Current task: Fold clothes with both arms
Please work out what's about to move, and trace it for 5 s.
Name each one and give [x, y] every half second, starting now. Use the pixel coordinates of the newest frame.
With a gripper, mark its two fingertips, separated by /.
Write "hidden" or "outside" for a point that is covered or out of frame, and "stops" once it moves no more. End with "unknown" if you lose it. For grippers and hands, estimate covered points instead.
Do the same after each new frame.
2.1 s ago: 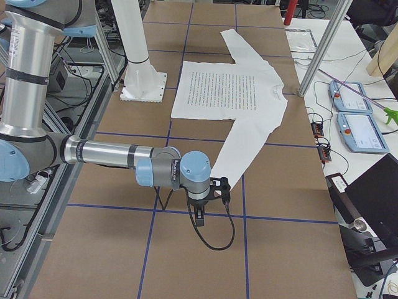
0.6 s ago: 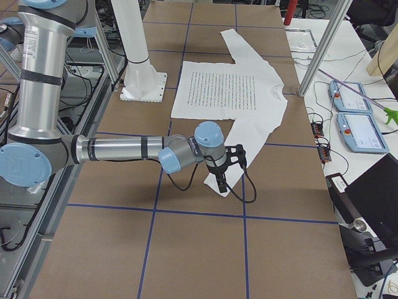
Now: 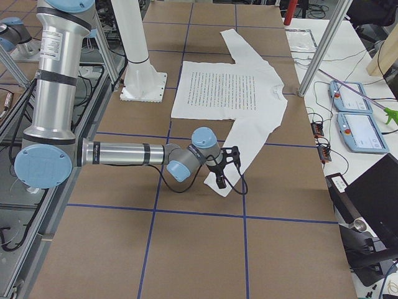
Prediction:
robot's right gripper: [222, 168]/[224, 186] [222, 179]/[223, 194] [224, 184]/[224, 198] [225, 184]/[225, 196] [225, 186]/[225, 197] [225, 187]/[225, 196] [226, 183]/[226, 183] [229, 158]/[229, 159] [238, 112]/[238, 112] [252, 75]/[252, 76] [263, 57]/[263, 58]

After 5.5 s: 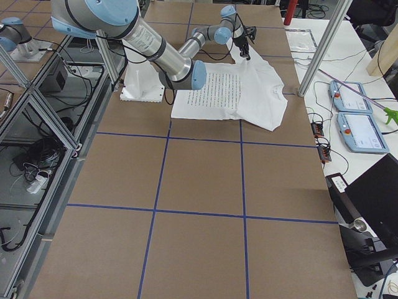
robot's left gripper: outside outside outside outside outside outside outside/[225, 4] [228, 14]/[220, 19] [225, 23]/[217, 28] [225, 27]/[217, 31] [224, 31]/[221, 33]
robot's right gripper: [249, 60]/[249, 60] [249, 57]/[249, 57] [256, 60]/[256, 60] [259, 57]/[257, 62] [261, 52]/[257, 62] [260, 57]/[258, 67] [257, 76]/[259, 88] [241, 101]/[246, 115] [229, 120]/[235, 134] [223, 131]/[228, 146] [222, 132]/[227, 148]

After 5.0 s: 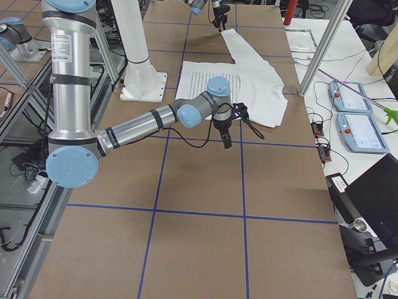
robot's left gripper: [224, 31]/[220, 33] [224, 32]/[221, 34] [224, 32]/[220, 34] [223, 33]/[220, 35] [222, 34]/[221, 34] [225, 33]/[225, 33] [238, 33]/[238, 33] [251, 40]/[251, 40] [249, 62]/[249, 62] [233, 82]/[233, 82] [228, 87]/[227, 87]

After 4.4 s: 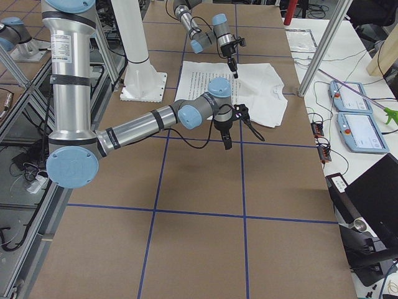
robot's left gripper: [235, 80]/[235, 80] [228, 87]/[227, 87] [229, 79]/[225, 82] [235, 53]/[228, 57] [234, 36]/[225, 39] stops
robot's right gripper: [223, 133]/[228, 149] [223, 133]/[228, 148] [231, 121]/[236, 136] [235, 96]/[238, 108] [239, 84]/[241, 94] [240, 83]/[240, 90] [239, 90]/[239, 95] [238, 92]/[238, 96] stops

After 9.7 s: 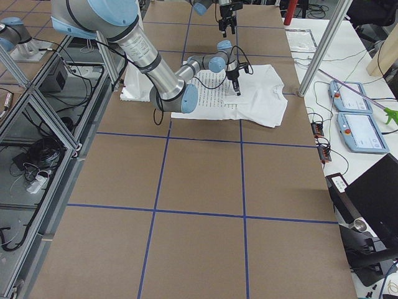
robot's left gripper: [233, 35]/[225, 38] [233, 35]/[225, 38] [233, 35]/[225, 38] [233, 35]/[225, 38] [233, 36]/[227, 39] [219, 44]/[215, 48] [202, 53]/[199, 58] [188, 59]/[186, 64] [185, 62]/[183, 66] stops
robot's right gripper: [239, 96]/[239, 96] [240, 96]/[240, 96] [241, 94]/[241, 95] [239, 93]/[239, 95] [233, 91]/[233, 96] [207, 91]/[206, 102] [191, 95]/[189, 106] stops

